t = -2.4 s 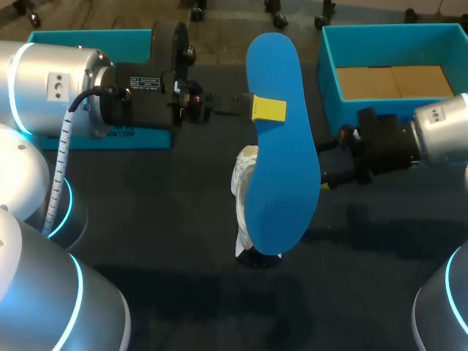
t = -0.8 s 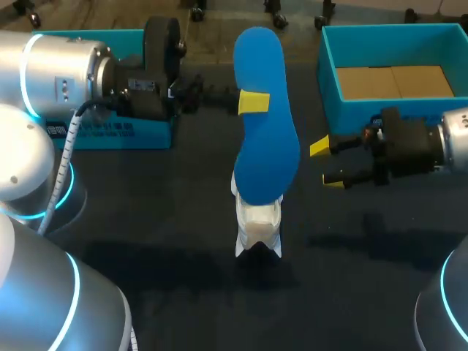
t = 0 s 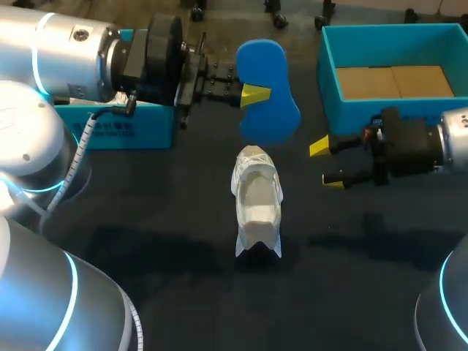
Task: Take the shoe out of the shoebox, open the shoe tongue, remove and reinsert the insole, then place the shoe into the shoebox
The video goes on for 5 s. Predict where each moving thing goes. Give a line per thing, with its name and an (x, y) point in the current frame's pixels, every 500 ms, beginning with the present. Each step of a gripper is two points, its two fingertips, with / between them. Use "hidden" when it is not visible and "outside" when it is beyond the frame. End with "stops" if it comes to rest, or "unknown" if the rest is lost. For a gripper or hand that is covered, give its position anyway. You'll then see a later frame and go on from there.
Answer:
black and blue insole: (267, 94) (265, 98) (259, 111) (250, 129) (245, 143) (243, 156) (257, 156) (272, 154) (275, 155) (278, 156) (285, 161)
robot's left gripper: (270, 90)/(270, 92) (269, 92)/(269, 95) (262, 115)/(262, 118) (253, 135)/(252, 137) (246, 156)/(246, 158) (246, 168)/(246, 169) (264, 171)/(264, 172) (276, 168)/(275, 170) (273, 172)/(273, 173) (274, 163)/(266, 182) (260, 151)/(248, 178)
robot's right gripper: (311, 154)/(322, 179) (311, 154)/(323, 179) (311, 154)/(322, 179) (311, 152)/(323, 177) (318, 141)/(323, 169) (299, 129)/(303, 158) (278, 128)/(281, 156) (273, 136)/(274, 149) (274, 142)/(274, 144) (278, 144)/(279, 145) (286, 149)/(286, 150)

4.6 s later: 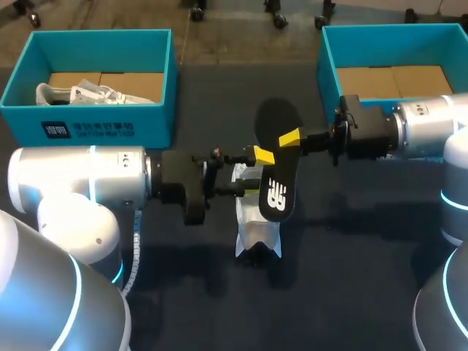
black and blue insole: (279, 156) (287, 162) (291, 167) (287, 171) (282, 175) stops
robot's left gripper: (272, 160)/(263, 184) (255, 150)/(243, 176) (249, 147)/(238, 174) (256, 134)/(235, 164) (269, 113)/(239, 146) (286, 104)/(247, 133) (288, 109)/(244, 133) (290, 117)/(243, 133) (290, 112)/(241, 124) (287, 122)/(238, 128) (289, 123)/(239, 127)
robot's right gripper: (280, 145)/(280, 146) (287, 150)/(288, 151) (291, 156)/(291, 157) (289, 158)/(289, 159) (282, 163)/(282, 164) (279, 166)/(279, 167) (282, 165)/(282, 166) (281, 164)/(281, 165) (279, 166)/(279, 167) (279, 166)/(279, 167) (283, 166)/(283, 167)

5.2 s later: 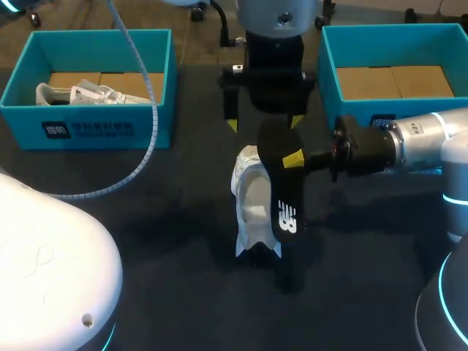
black and blue insole: (283, 176) (284, 176) (285, 173) (288, 173) (289, 173) (289, 173) (290, 174) stops
robot's left gripper: (287, 124)/(237, 128) (293, 128)/(245, 131) (308, 124)/(259, 129) (287, 129)/(239, 135) (277, 128)/(231, 138) (272, 126)/(230, 141) (264, 128)/(227, 142) (253, 135)/(223, 153) (250, 128)/(230, 157) (243, 133)/(231, 163) (240, 138)/(234, 166)
robot's right gripper: (284, 165)/(284, 167) (284, 164)/(284, 165) (285, 161)/(285, 163) (288, 160)/(288, 161) (290, 160)/(290, 161) (292, 162)/(292, 163) (290, 162)/(290, 163) (292, 161)/(292, 162) stops

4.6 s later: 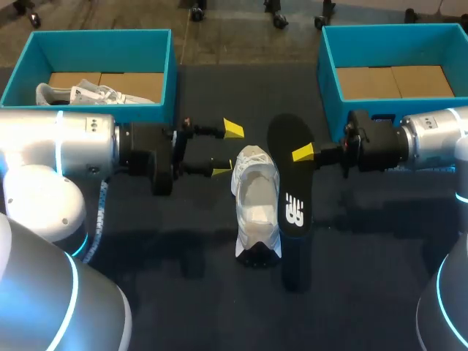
black and blue insole: (292, 173) (293, 172) (293, 171) (293, 170) (292, 171) (288, 173) (266, 186) (259, 184) (258, 183) (257, 192) (251, 198)
robot's left gripper: (242, 135)/(231, 164) (240, 138)/(234, 166) (243, 134)/(237, 163) (243, 134)/(237, 163) (243, 134)/(237, 163) (243, 141)/(238, 169) (247, 142)/(244, 167) (254, 150)/(252, 161) (258, 156)/(258, 158) (258, 162)/(258, 164) (252, 170)/(252, 173)
robot's right gripper: (293, 159)/(293, 160) (293, 158)/(293, 160) (293, 157)/(293, 159) (294, 158)/(294, 159) (294, 158)/(294, 159) (287, 161)/(287, 162) (266, 171)/(266, 172) (259, 169)/(259, 170) (257, 168)/(257, 169) (262, 170)/(263, 181) (277, 176)/(289, 188)

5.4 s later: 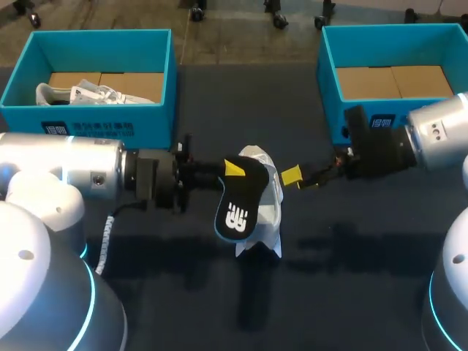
black and blue insole: (242, 196) (239, 194) (231, 182) (230, 178) (231, 176) (232, 176) (235, 183) (241, 190) (249, 195) (254, 196) (257, 200)
robot's left gripper: (244, 175)/(243, 178) (241, 177)/(241, 180) (238, 177)/(238, 180) (233, 172)/(232, 175) (233, 178)/(233, 181) (234, 182)/(234, 185) (236, 186)/(236, 189) (242, 192)/(242, 195) (250, 196)/(250, 199) (254, 197)/(254, 199) (259, 201)/(260, 203)
robot's right gripper: (284, 182)/(297, 184) (287, 177)/(299, 178) (285, 177)/(297, 167) (285, 195)/(293, 165) (282, 189)/(289, 159) (299, 208)/(302, 169) (297, 208)/(298, 169) (298, 220)/(299, 181) (292, 216)/(293, 178) (286, 218)/(286, 180) (285, 219)/(286, 181)

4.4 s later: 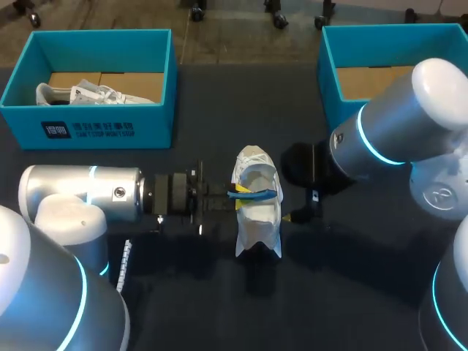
black and blue insole: (254, 195) (257, 199) (260, 203) (261, 208) (261, 212) (262, 211) (262, 210) (262, 209) (262, 209) (261, 205) (260, 202)
robot's left gripper: (254, 196)/(254, 199) (259, 200)/(259, 203) (260, 204)/(260, 207) (263, 206)/(263, 208) (262, 205)/(262, 207) (262, 205)/(262, 207) (263, 193)/(264, 206) (259, 192)/(259, 207) (259, 206)/(259, 208) (258, 205)/(258, 207) (259, 201)/(259, 203)

